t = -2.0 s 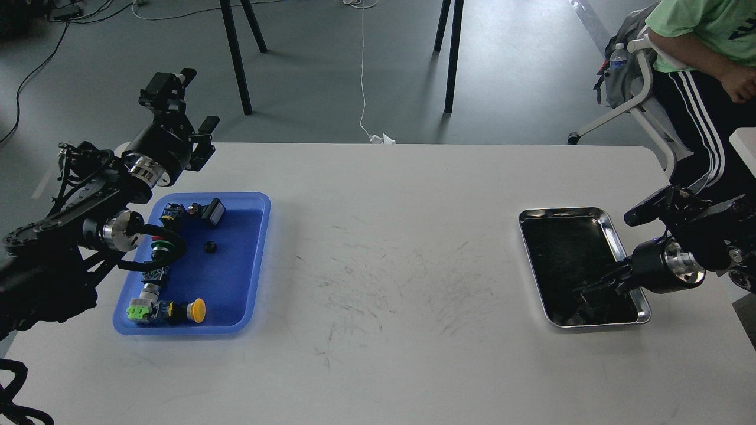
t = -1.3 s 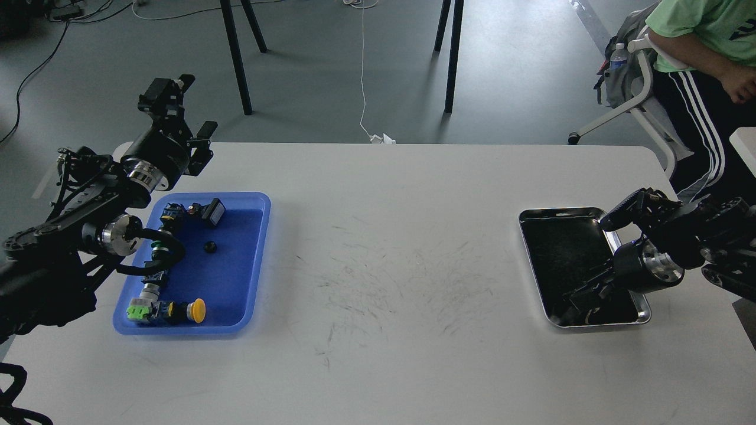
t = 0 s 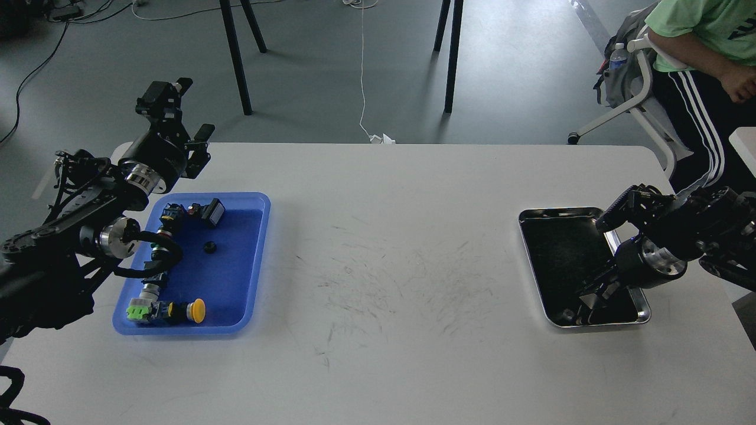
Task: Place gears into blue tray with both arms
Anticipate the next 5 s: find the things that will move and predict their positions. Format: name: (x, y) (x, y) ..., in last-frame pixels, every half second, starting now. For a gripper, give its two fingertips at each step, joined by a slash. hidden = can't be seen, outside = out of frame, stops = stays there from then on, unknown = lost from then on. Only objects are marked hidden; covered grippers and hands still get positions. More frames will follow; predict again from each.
small black gear: (578, 292) (578, 291) (579, 289) (580, 287) (580, 283) (570, 268) (508, 230) (420, 222) (355, 244) (337, 267) (342, 274)
robot's left gripper: (186, 82)/(209, 124) (186, 82)/(209, 125) (186, 85)/(209, 127) (186, 86)/(209, 128) (186, 89)/(209, 130) (183, 96)/(205, 138) (168, 92)/(191, 134) (147, 86)/(171, 129) (131, 76)/(158, 119) (116, 66)/(146, 110) (97, 60)/(129, 105)
robot's right gripper: (581, 300)/(599, 280) (578, 298)/(592, 282) (580, 296)/(592, 281) (584, 297)/(593, 284) (582, 294)/(588, 286) (578, 273)/(582, 268) (518, 225)/(519, 225) (425, 220)/(426, 219) (356, 241)/(356, 240) (322, 279)/(323, 278) (346, 282)/(346, 281)

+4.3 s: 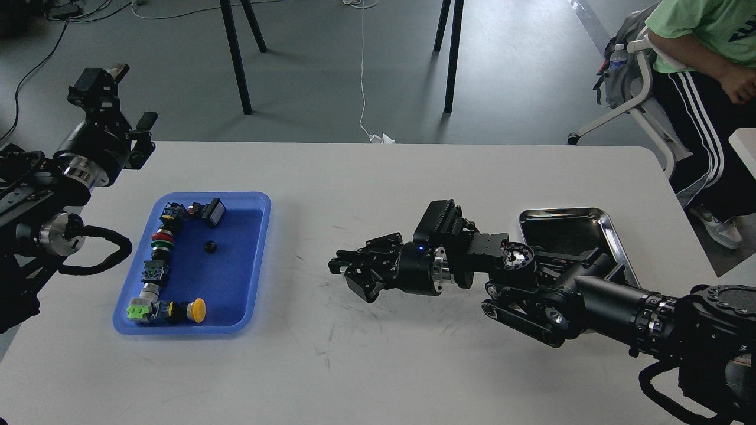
small black gear: (335, 266) (340, 272) (345, 278) (347, 281) (347, 281) (347, 281) (347, 281) (347, 281) hidden (347, 281) (347, 281)
robot's left gripper: (121, 68)/(151, 112) (98, 60)/(130, 105) (95, 57)/(127, 103) (89, 57)/(121, 103) (99, 63)/(130, 109) (163, 63)/(186, 109) (268, 121)/(269, 160) (346, 203)/(327, 212) (386, 275)/(362, 255) (376, 281)/(351, 253) (367, 292)/(345, 263)
robot's right gripper: (336, 264)/(336, 264) (342, 283)/(343, 282) (346, 287)/(356, 275) (341, 277)/(365, 252) (343, 199)/(371, 198) (397, 123)/(419, 140) (485, 70)/(496, 100) (539, 73)/(539, 110) (559, 73)/(554, 114) (584, 91)/(570, 133) (592, 86)/(575, 128)

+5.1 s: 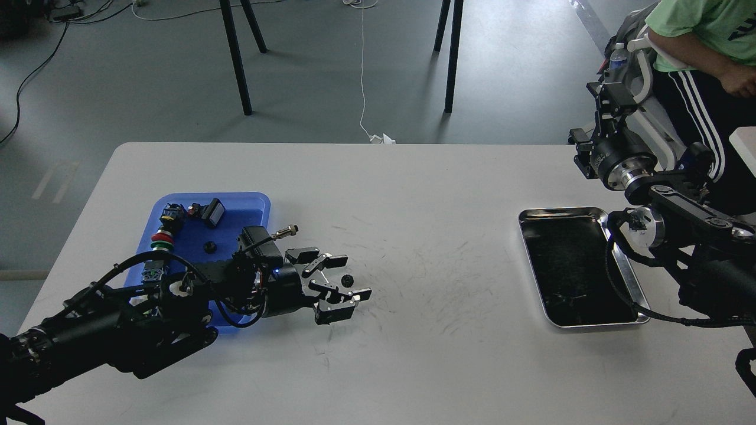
small black gear: (347, 281) (347, 281) (347, 281) (349, 281) (342, 278) (311, 263) (281, 249) (200, 217) (193, 264) (194, 278) (195, 280)
robot's left gripper: (371, 291)/(351, 264) (363, 292)/(348, 270) (356, 295)/(344, 277) (357, 294)/(349, 282) (352, 295)/(349, 290) (317, 287)/(315, 284) (281, 250)/(278, 247) (199, 223)/(196, 220) (197, 267)/(193, 264) (199, 278)/(194, 273) (203, 282)/(186, 268)

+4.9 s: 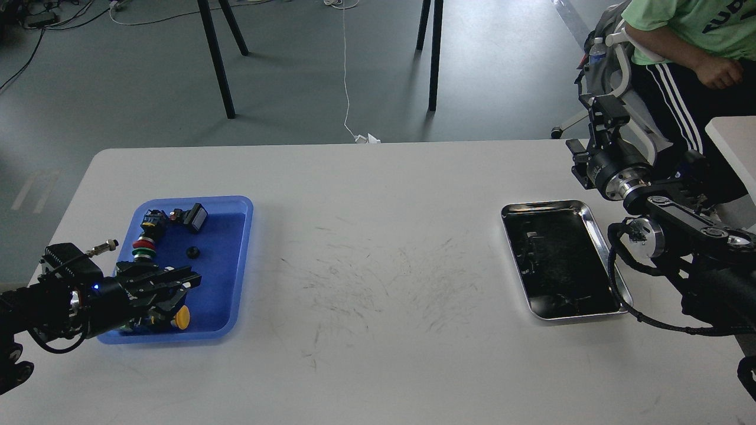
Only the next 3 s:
robot's left gripper: (202, 282)/(187, 270) (191, 252)/(162, 237) (157, 143)/(129, 152) (143, 63)/(150, 106) (132, 24)/(174, 76) (122, 27)/(167, 77) (131, 40)/(174, 88)
robot's right gripper: (584, 98)/(571, 139) (583, 98)/(570, 139) (583, 93)/(570, 135) (576, 85)/(561, 128) (568, 73)/(544, 118) (565, 69)/(536, 113) (562, 67)/(532, 112)

